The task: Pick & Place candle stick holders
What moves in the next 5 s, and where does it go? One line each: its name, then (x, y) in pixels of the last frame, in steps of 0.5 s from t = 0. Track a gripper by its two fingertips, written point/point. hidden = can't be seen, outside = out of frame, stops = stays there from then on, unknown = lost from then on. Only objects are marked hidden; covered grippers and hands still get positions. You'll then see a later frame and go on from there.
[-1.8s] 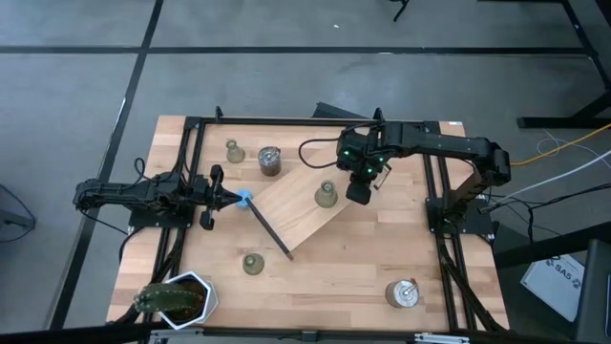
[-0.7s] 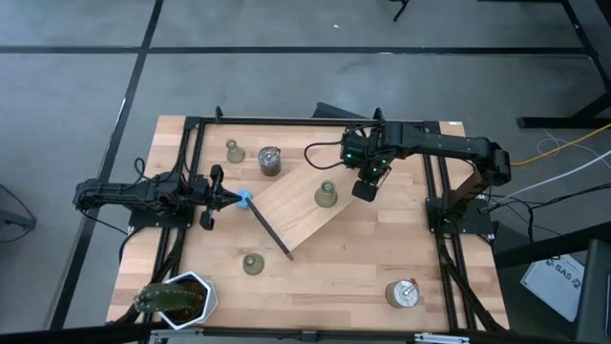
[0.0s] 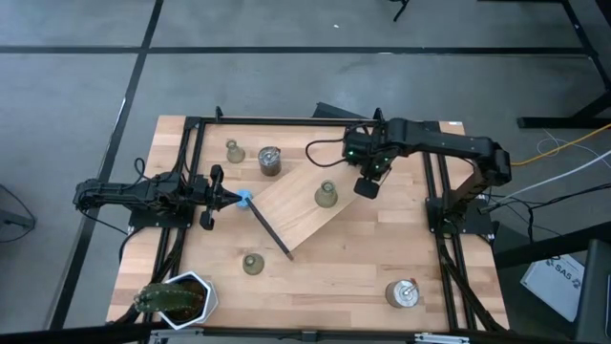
robot's right gripper: (367, 175)/(367, 175) (368, 178)/(368, 178) (379, 192)/(379, 192) (391, 203)/(391, 203) (395, 232)/(394, 230) (396, 259)/(390, 246) (398, 275)/(388, 251) (414, 290)/(401, 263) (417, 293)/(401, 266) stops

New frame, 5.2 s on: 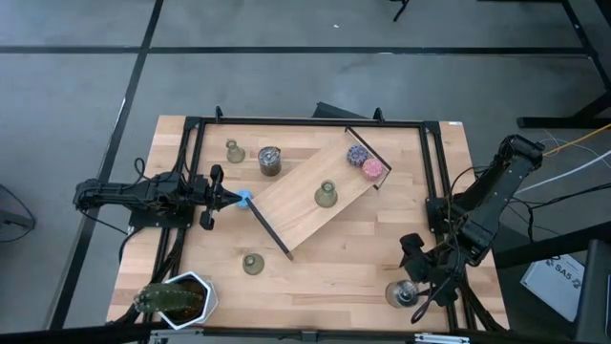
robot's right gripper: (416, 295)/(401, 267) (417, 296)/(401, 267) (417, 296)/(402, 267) (416, 300)/(398, 272) (414, 299)/(397, 271) (410, 303)/(397, 275) (418, 307)/(401, 279) stops

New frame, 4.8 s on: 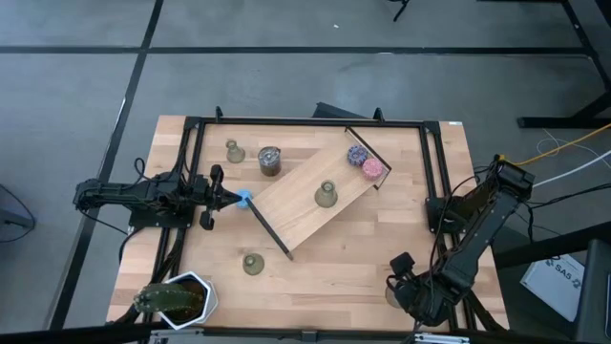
glass jar with white candle: (402, 293) (402, 293) (402, 293) (401, 293) (396, 289) (385, 280) (368, 267) (342, 251) (323, 234) (313, 231) (304, 227)
robot's right gripper: (414, 306)/(397, 280) (412, 306)/(396, 280) (411, 306)/(395, 281) (410, 305)/(396, 281) (406, 305)/(393, 279) (392, 289)/(383, 261) (373, 274)/(369, 246) (345, 258)/(345, 231) (325, 239)/(327, 213) (314, 232)/(313, 205) (305, 233)/(298, 205)

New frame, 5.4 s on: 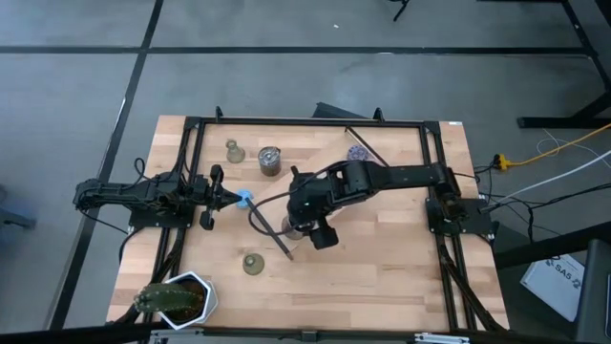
robot's right gripper: (304, 233)/(296, 207) (303, 233)/(296, 207) (303, 233)/(295, 207) (302, 233)/(294, 207) (299, 233)/(291, 205) (299, 233)/(290, 205) (295, 233)/(286, 205) (296, 225)/(290, 195) (300, 221)/(298, 190) (303, 210)/(304, 184) (311, 200)/(312, 180)

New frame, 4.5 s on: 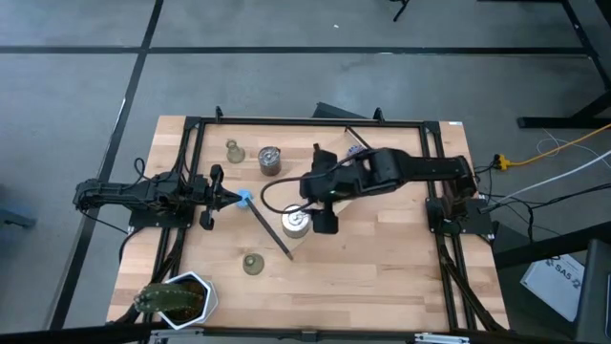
robot's right gripper: (303, 210)/(304, 184) (311, 200)/(312, 180) (310, 201)/(310, 189) (307, 205)/(307, 198) (322, 202)/(321, 197) (333, 186)/(333, 181) (344, 184)/(344, 181) (363, 200)/(363, 198) (376, 203)/(375, 203) (379, 202)/(379, 201) (384, 201)/(384, 200)

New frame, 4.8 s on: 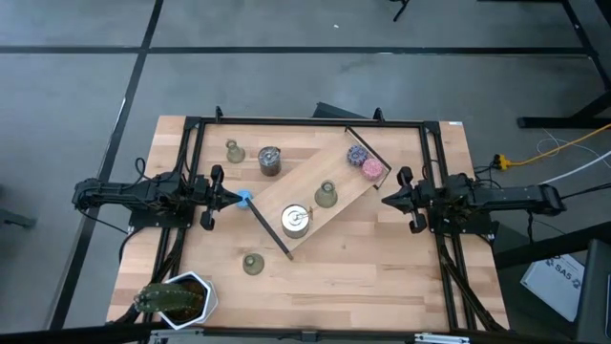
robot's left gripper: (243, 198)/(242, 199) (243, 198)/(242, 199) (243, 198)/(242, 199) (243, 198)/(242, 199) (243, 198)/(242, 199) (243, 198)/(242, 199) (243, 198)/(242, 199) (243, 198)/(242, 199) (239, 195)/(239, 195) (233, 184)/(233, 184) (238, 174)/(238, 174)

